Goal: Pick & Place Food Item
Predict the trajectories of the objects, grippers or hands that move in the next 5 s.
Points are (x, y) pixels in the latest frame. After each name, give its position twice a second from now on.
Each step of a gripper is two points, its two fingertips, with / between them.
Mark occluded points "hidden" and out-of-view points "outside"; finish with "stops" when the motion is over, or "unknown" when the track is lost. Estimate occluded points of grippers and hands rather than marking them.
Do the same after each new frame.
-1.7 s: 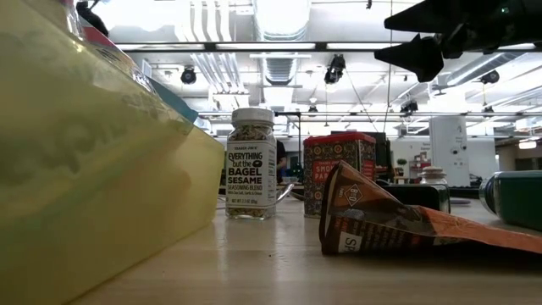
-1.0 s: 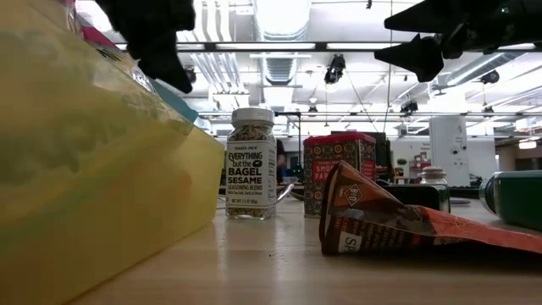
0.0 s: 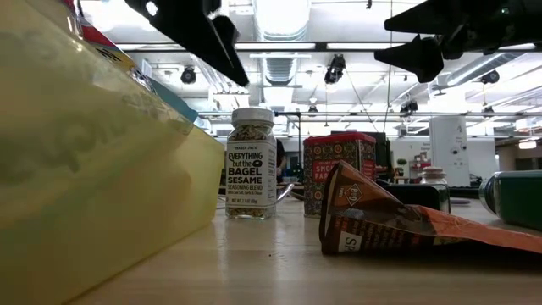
bagel seasoning jar: (252, 164) (252, 164) (252, 164) (253, 164) (251, 151) (248, 131) (245, 111) (178, 72) hidden hidden hidden
robot's left gripper: (245, 74)/(229, 61) (265, 97)/(254, 88) (262, 114)/(250, 107) (264, 137)/(256, 132) (263, 137)/(258, 133) (263, 136)/(259, 133) (266, 109)/(264, 102) (187, 50)/(189, 37) (48, 45)/(57, 28) outside outside

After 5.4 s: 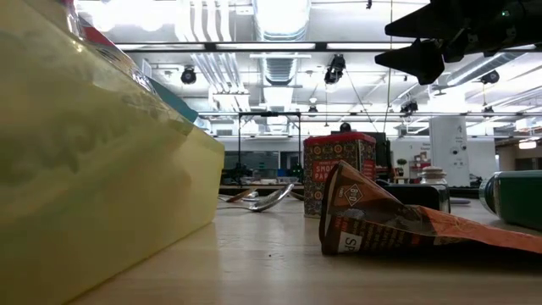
robot's left gripper: outside outside outside outside outside outside (108, 54)/(122, 32) (230, 24)/(225, 0) (257, 4)/outside (290, 33)/(263, 14) (330, 80)/(310, 68)

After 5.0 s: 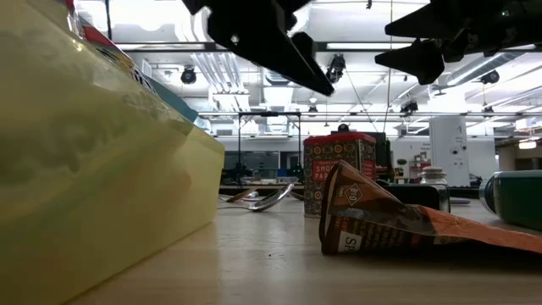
red smoked paprika tin: (340, 175) (340, 175) (340, 175) (341, 175) (342, 175) (332, 144) (323, 112) (235, 39) (141, 31) hidden hidden
robot's left gripper: (330, 80)/(310, 68) (351, 126)/(337, 122) (349, 155)/(336, 154) (347, 155)/(339, 154) (345, 156)/(338, 154) (345, 156)/(338, 154) (322, 98)/(320, 92) (231, 32)/(236, 19) (127, 19)/(142, 3) outside outside

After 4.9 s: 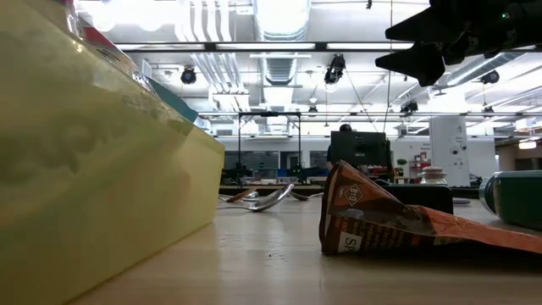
robot's left gripper: outside outside outside outside outside outside (13, 53)/(69, 32) (146, 30)/(182, 14) (226, 47)/(253, 31) (253, 54)/(277, 31) (281, 77)/(318, 41)

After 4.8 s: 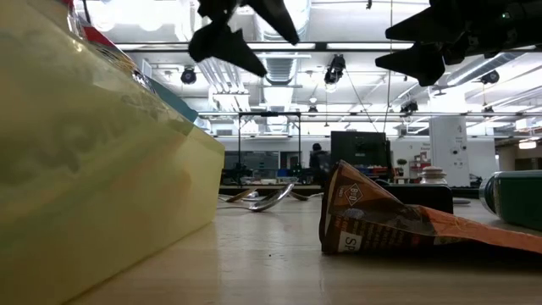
dark green spice bottle: (408, 201) (408, 201) (408, 201) (407, 201) (406, 202) (363, 202) (320, 203) (306, 204) stops
robot's left gripper: (265, 64)/(295, 33) (322, 98)/(372, 57) (378, 141)/(446, 111) (373, 166)/(440, 146) (364, 190)/(427, 178) (304, 188)/(359, 187) (248, 185)/(301, 191) (278, 167)/(325, 168) (301, 157)/(349, 151) (290, 191)/(338, 189) (288, 197)/(331, 197)

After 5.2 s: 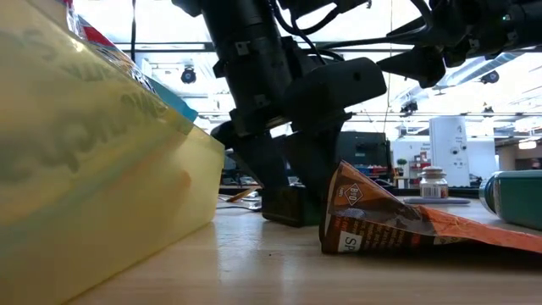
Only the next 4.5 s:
dark green spice bottle: (307, 205) (307, 205) (307, 204) (288, 187) (198, 108) (108, 30) hidden hidden hidden hidden
robot's left gripper: (290, 197)/(325, 197) (290, 196)/(325, 196) (290, 196)/(326, 196) (289, 175)/(324, 173) (234, 80)/(265, 68) (73, 13)/outside outside outside outside outside

